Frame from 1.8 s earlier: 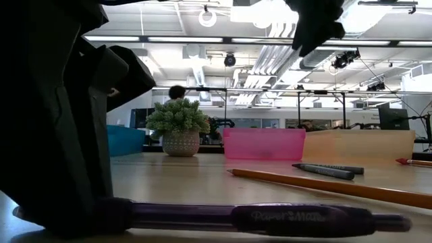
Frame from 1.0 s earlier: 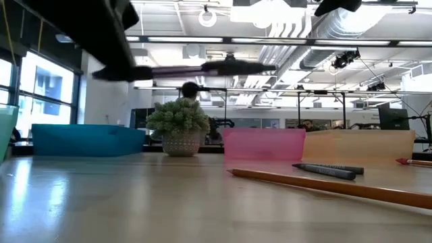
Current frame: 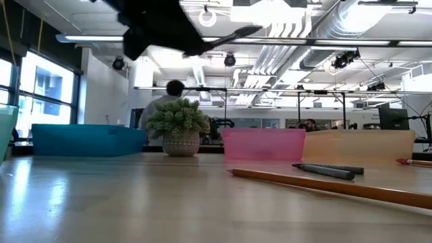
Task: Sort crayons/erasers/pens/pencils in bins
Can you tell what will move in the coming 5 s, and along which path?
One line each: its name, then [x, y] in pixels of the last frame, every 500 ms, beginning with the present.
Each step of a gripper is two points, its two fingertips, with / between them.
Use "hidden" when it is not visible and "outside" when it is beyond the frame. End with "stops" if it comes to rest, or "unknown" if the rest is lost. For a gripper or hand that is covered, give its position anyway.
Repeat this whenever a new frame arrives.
purple ballpoint pen: [222, 41] [250, 9] hidden hidden hidden hidden hidden [300, 34] [309, 53] [323, 85] [340, 113]
robot's left gripper: [210, 60]/[211, 59] [247, 21]/[248, 20] outside outside outside outside [255, 12]/outside [246, 36]/[251, 27] [241, 45]/[247, 38] [238, 47]/[244, 42] [233, 49]/[240, 45]
robot's right gripper: outside outside outside outside outside outside outside [299, 33]/[299, 33] [301, 57]/[301, 57] [323, 91]/[324, 91] [341, 119]/[341, 119]

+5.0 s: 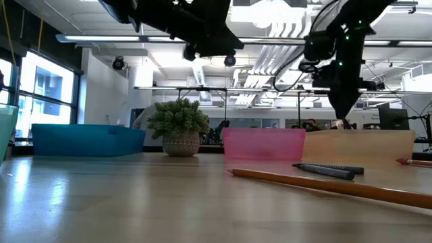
purple ballpoint pen: [340, 113] [350, 128] hidden hidden hidden hidden hidden hidden hidden hidden hidden
robot's left gripper: [233, 49]/[240, 45] [228, 51]/[236, 47] [227, 51]/[235, 47] [225, 52]/[233, 49] [225, 38]/[233, 36] [224, 36]/[230, 35] [221, 46]/[226, 43] [225, 40]/[230, 35] [231, 32]/[236, 27] stops
robot's right gripper: [341, 119]/[341, 119] [348, 127]/[349, 127] [349, 140]/[350, 140] [342, 132]/[348, 132] [339, 110]/[345, 112] [350, 102]/[358, 105] [384, 114]/[395, 117] [405, 124]/[418, 126] [390, 126]/[399, 129] [398, 142]/[407, 141] [405, 155]/[414, 151]

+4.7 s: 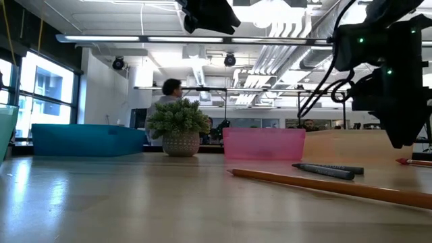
orange pencil with red eraser cap: [420, 163] [420, 163] [420, 163] [420, 163] [419, 163] [415, 164] [410, 165] [409, 165] [401, 163] [386, 148] [360, 115]
robot's left gripper: [232, 31]/[237, 26] [231, 32]/[236, 27] [231, 32]/[236, 28] [230, 34]/[234, 30] [230, 34]/[234, 30] [230, 34]/[234, 30] [226, 31]/[230, 27] [193, 15]/[197, 10] [187, 54]/[191, 47] [188, 72]/[191, 64] [198, 70]/[200, 59]
robot's right gripper: [399, 148]/[408, 145] [411, 160]/[420, 155] [420, 168]/[427, 162] outside outside [419, 169]/[421, 169] [418, 171]/[419, 170] [418, 171]/[419, 171] [399, 162]/[399, 162] [372, 156]/[372, 156] [321, 105]/[321, 105]

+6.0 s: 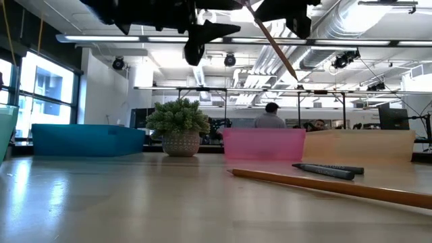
orange pencil with red eraser cap: [269, 37] [262, 35] [256, 34] [249, 31] [245, 28] [245, 29] [245, 33] [241, 48] [237, 59] [235, 64] [235, 65]
robot's left gripper: [239, 30]/[241, 14] [239, 26]/[240, 10] [238, 21]/[239, 5] [238, 14]/outside [238, 11]/[238, 0] [238, 6]/[238, 5] [238, 7]/[238, 6] [235, 21]/[235, 20] [235, 32]/[235, 32] stops
robot's right gripper: [257, 21]/[257, 21] [254, 19]/[254, 19] [247, 16]/[247, 16] [242, 16]/[242, 16] [240, 14]/[240, 14] [240, 15]/[240, 15] [240, 14]/[241, 22] [250, 4]/[253, 18] [230, 5]/[233, 18] [227, 15]/[230, 28] [230, 20]/[232, 33]

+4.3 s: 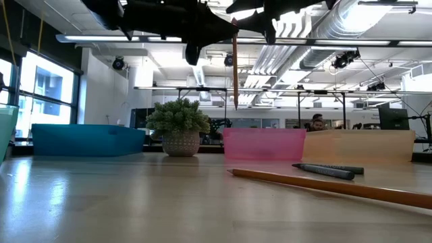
orange pencil with red eraser cap: [235, 63] [235, 64] [234, 66] [234, 67] [203, 69] [146, 71] [109, 94] hidden hidden hidden hidden
robot's left gripper: [235, 32]/[235, 32] [235, 33]/[235, 32] [233, 36]/[234, 35] [233, 36]/[233, 35] [208, 39]/[209, 38] [151, 41]/[151, 40] [122, 76]/[122, 76] [119, 100]/[120, 100] [116, 111]/[119, 112] [118, 102]/[126, 103] [140, 69]/[147, 67]
robot's right gripper: [227, 13]/[229, 26] [229, 20]/[232, 32] [230, 18]/[232, 31] [229, 21]/[232, 33] [237, 12]/[240, 22] [243, 22]/[246, 32] [244, 24]/[247, 34] [245, 29]/[248, 38] [248, 34]/[251, 43] [255, 39]/[259, 50] [279, 51]/[283, 63]

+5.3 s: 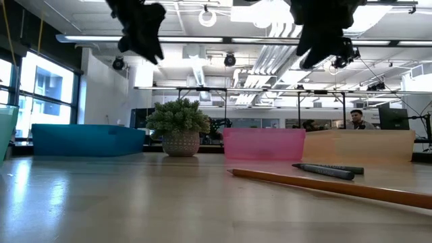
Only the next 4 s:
black crayon: [332, 168] [332, 168] [332, 168] [332, 168] [333, 168] [325, 163] [294, 134] [257, 69] [226, 17]
robot's left gripper: [155, 60]/[160, 56] [184, 29]/[188, 20] [170, 35]/[174, 25] [156, 42]/[160, 33] [153, 39]/[156, 28] [150, 38]/[151, 28] [154, 73]/[156, 65] [164, 79]/[164, 68] [200, 18]/outside
robot's right gripper: [298, 57]/[304, 68] [317, 91]/[325, 99] [332, 131]/[342, 136] [342, 166]/[354, 166] [355, 178]/[359, 177] [353, 173]/[354, 173] [313, 144]/[313, 144] [267, 72]/[267, 72] [232, 14]/[232, 15]

